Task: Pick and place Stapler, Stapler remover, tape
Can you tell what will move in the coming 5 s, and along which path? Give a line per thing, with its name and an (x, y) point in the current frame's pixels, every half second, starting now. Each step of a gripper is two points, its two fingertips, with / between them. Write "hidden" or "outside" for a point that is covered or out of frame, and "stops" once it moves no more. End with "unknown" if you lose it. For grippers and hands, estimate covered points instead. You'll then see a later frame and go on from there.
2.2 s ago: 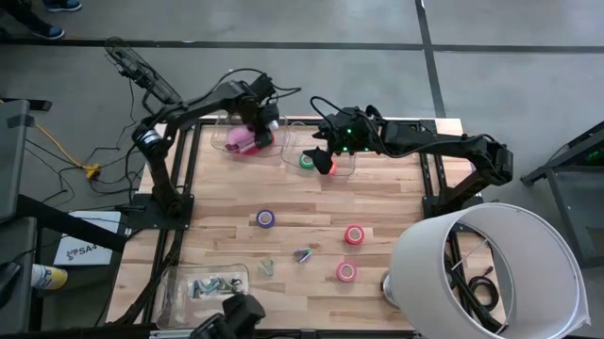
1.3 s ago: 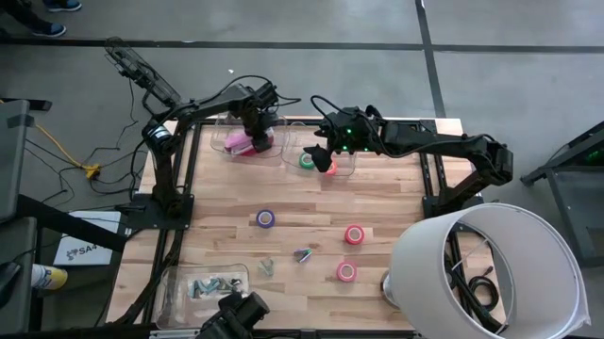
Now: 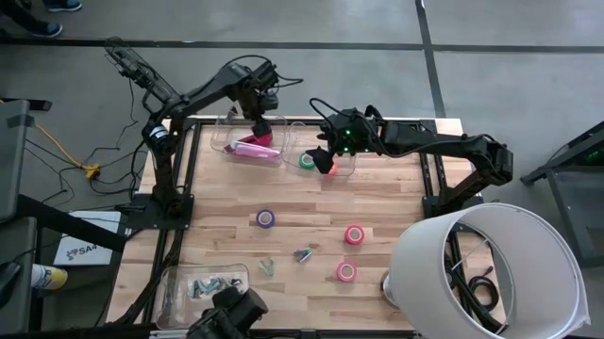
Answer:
robot's left gripper: (258, 121)/(263, 133) (255, 123)/(262, 133) (260, 134)/(268, 144) (268, 149)/(275, 161) (258, 167)/(264, 181) (244, 200)/(255, 211) (249, 206)/(262, 215) (251, 209)/(262, 218) (256, 210)/(262, 215) (258, 213)/(263, 218) (258, 216)/(261, 219)
robot's right gripper: (307, 152)/(316, 138) (310, 155)/(320, 141) (319, 154)/(330, 140) (331, 173)/(339, 155) (337, 184)/(343, 166) (350, 178)/(359, 162) stops

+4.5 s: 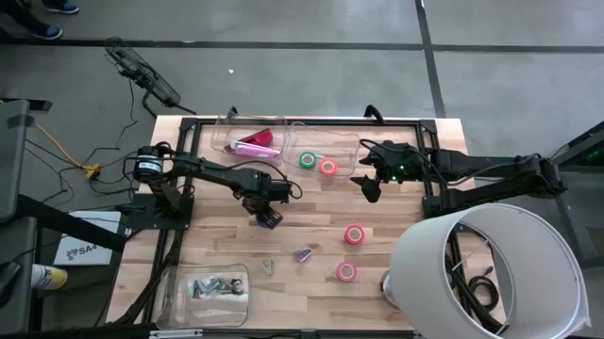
blue tape roll: (265, 218) (265, 220) (272, 216) (306, 178) (329, 161) (335, 157) (339, 155) (341, 156) (343, 155) (345, 154) (336, 150)
robot's left gripper: (258, 213)/(263, 218) (258, 216)/(261, 219) (267, 210)/(268, 212) (300, 172)/(301, 173) (328, 151)/(329, 153) (336, 146)/(337, 148) (339, 144)/(341, 147) (340, 145)/(341, 148) (340, 146)/(342, 152) (333, 140)/(338, 155) (293, 117)/(304, 135)
robot's right gripper: (350, 179)/(358, 163) (350, 179)/(358, 163) (349, 183)/(355, 167) (342, 186)/(344, 167) (338, 180)/(339, 159) (338, 178)/(337, 156) (338, 178)/(337, 161) (338, 170)/(337, 167) (337, 167)/(337, 165) (337, 165)/(338, 162) (328, 157)/(329, 156)

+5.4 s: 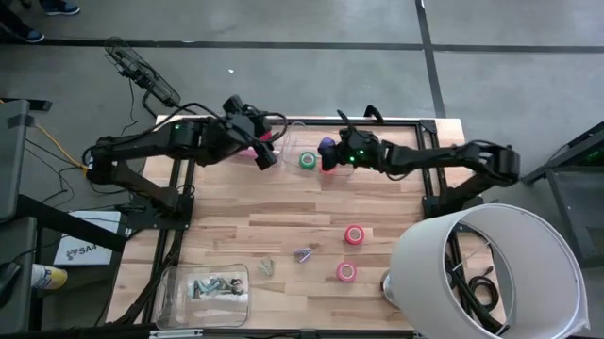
blue tape roll: (327, 147) hidden hidden hidden hidden hidden (324, 163) stops
robot's left gripper: (269, 113)/(280, 131) (258, 116)/(268, 135) (257, 117)/(267, 136) (255, 119)/(264, 138) (253, 121)/(262, 140) (254, 123)/(262, 142) (252, 125)/(260, 144) (245, 122)/(254, 141) (233, 119)/(243, 138) (223, 119)/(234, 137) (225, 123)/(235, 141)
robot's right gripper: (318, 149)/(319, 149) (320, 148)/(321, 148) (317, 138)/(319, 138) (320, 147)/(322, 147) (319, 159)/(322, 159) (317, 162)/(320, 162) (313, 164)/(322, 163) (310, 163)/(320, 163) (311, 155)/(321, 154) (313, 154)/(322, 152) (318, 184)/(328, 180)

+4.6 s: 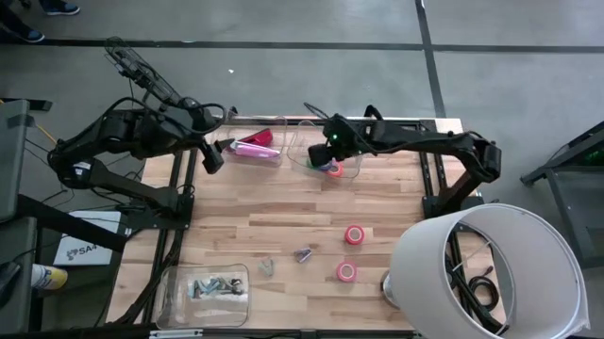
red tape roll: (354, 234) (354, 234) (354, 234) (354, 234) (354, 234) (354, 234) (354, 233) (348, 221) (326, 184) (326, 155) hidden
robot's right gripper: (315, 157)/(324, 155) (322, 190)/(331, 186) (342, 205)/(353, 203) (355, 229)/(367, 228) (356, 236)/(367, 237) (359, 236)/(366, 236) (360, 235)/(362, 235) (351, 221)/(353, 221) (331, 185)/(332, 185) (334, 154)/(336, 154) (342, 148)/(344, 148)

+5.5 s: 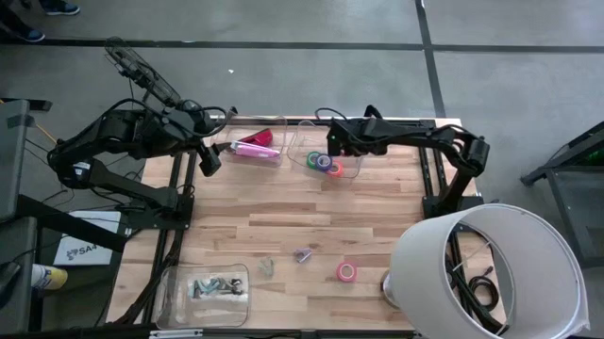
robot's right gripper: (352, 148)/(354, 148) (353, 149)/(355, 149) (350, 151)/(354, 151) (349, 151)/(355, 151) (348, 152)/(355, 152) (344, 146)/(351, 146) (333, 164)/(340, 163) (332, 206)/(338, 203) (343, 244)/(344, 236) (352, 268)/(350, 254) (346, 271)/(344, 257)

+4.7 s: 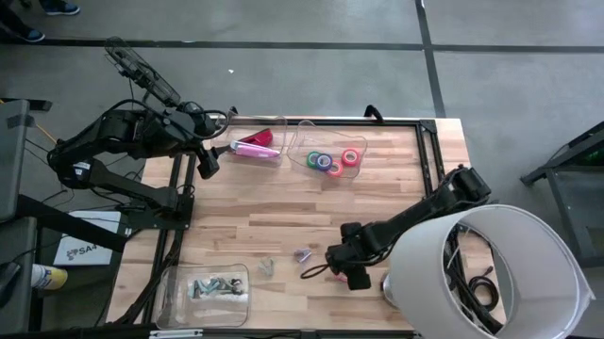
robot's right gripper: (349, 270)/(347, 255) (345, 272)/(342, 258) (346, 271)/(344, 261) (344, 263)/(344, 261) (333, 240)/(333, 238) (305, 198)/(306, 196) (309, 151)/(311, 151) (326, 140)/(328, 140) (319, 137)/(321, 138) (317, 140)/(320, 140) (312, 141)/(321, 142)

